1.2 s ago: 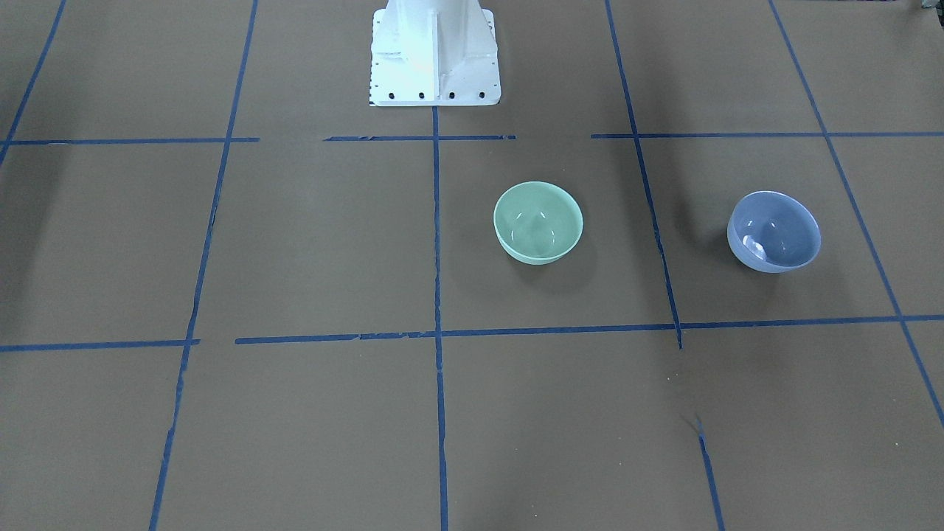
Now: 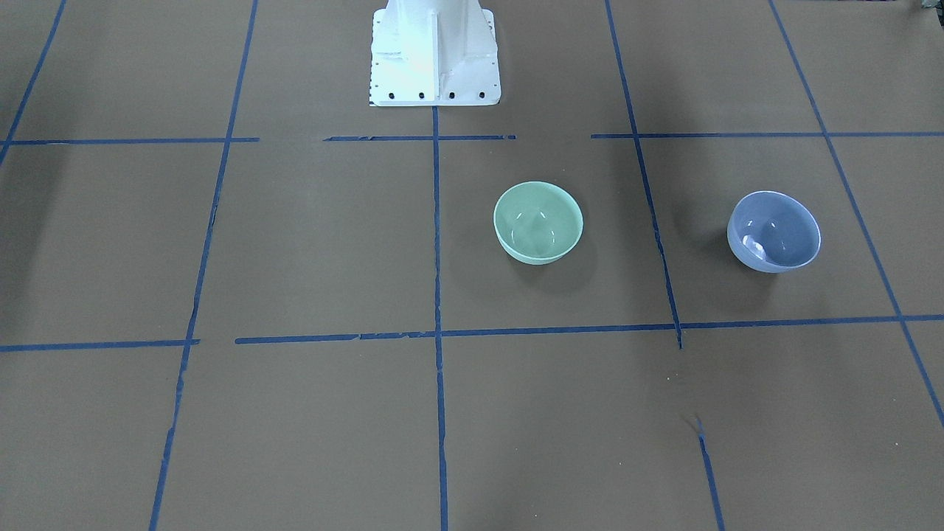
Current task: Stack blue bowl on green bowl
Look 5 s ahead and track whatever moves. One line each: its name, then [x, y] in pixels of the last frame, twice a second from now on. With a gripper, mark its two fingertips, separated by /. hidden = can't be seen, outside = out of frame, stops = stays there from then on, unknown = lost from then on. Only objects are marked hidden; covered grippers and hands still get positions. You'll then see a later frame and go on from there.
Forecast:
blue bowl: [773, 232] [773, 232] [773, 232] [770, 231] [748, 221] [712, 204] [604, 189] [551, 190] [546, 201] [540, 212] [538, 216]
robot's left gripper: outside [930, 190]/[878, 184] [854, 218]/[810, 220] [814, 226]/[789, 228] [799, 223]/[798, 223] [765, 194]/[763, 195] [622, 177]/[620, 178] [580, 175]/[578, 175] [574, 191]/[573, 192] [574, 200]/[572, 201] [575, 204]/[573, 205]

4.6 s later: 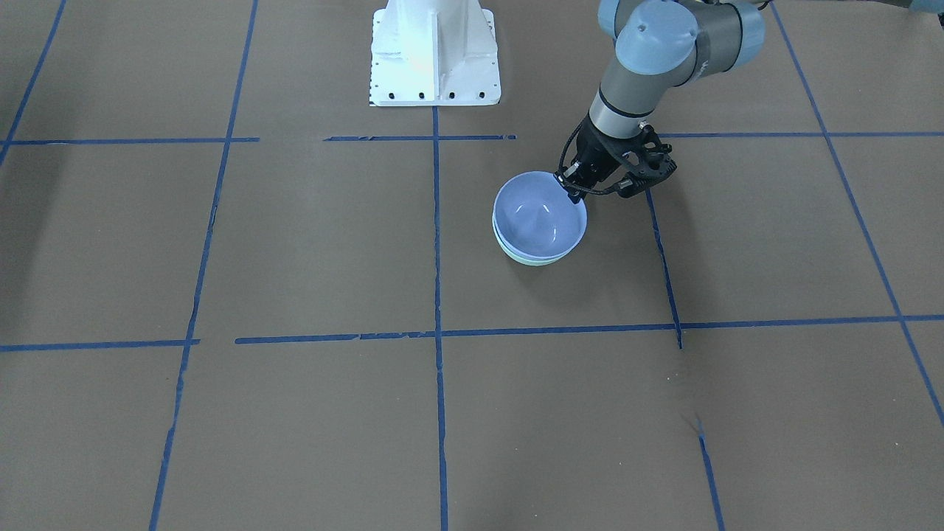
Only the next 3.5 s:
robot's left gripper: [574, 202]/[572, 202] [576, 204]/[572, 205] [588, 188]/[560, 199] [694, 183]/[645, 185] [908, 182]/[849, 171] outside stops

